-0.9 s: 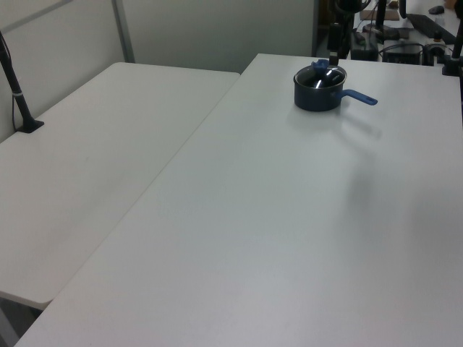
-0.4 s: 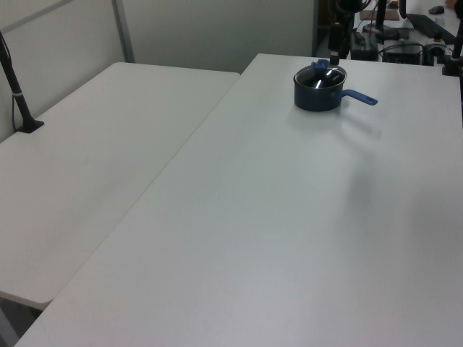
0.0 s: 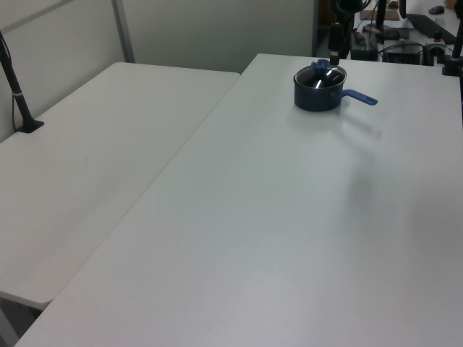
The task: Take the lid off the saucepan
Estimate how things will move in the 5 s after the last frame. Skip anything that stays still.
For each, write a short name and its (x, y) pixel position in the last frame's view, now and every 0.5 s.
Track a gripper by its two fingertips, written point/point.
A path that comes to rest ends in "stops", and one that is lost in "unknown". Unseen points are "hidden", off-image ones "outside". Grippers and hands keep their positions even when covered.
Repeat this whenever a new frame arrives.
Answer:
glass lid with blue knob: (321, 76) (321, 76) (321, 76) (321, 76) (321, 76) (321, 76) (320, 76) (317, 72) (307, 62) (329, 97) (342, 155)
gripper: (343, 51)/(335, 65) (343, 51)/(335, 65) (342, 47)/(331, 60) (339, 37)/(320, 46) (342, 48)/(321, 54) (338, 62)/(315, 65) (330, 70)/(306, 71) (324, 70)/(309, 71) (315, 58)/(300, 60) (333, 94)/(324, 103) (345, 148)/(340, 158)

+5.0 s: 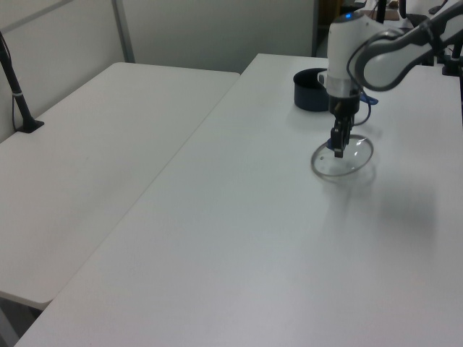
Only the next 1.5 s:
gripper: (345, 146)/(339, 156) (345, 138)/(337, 153) (335, 71)/(321, 85) (346, 39)/(333, 51)

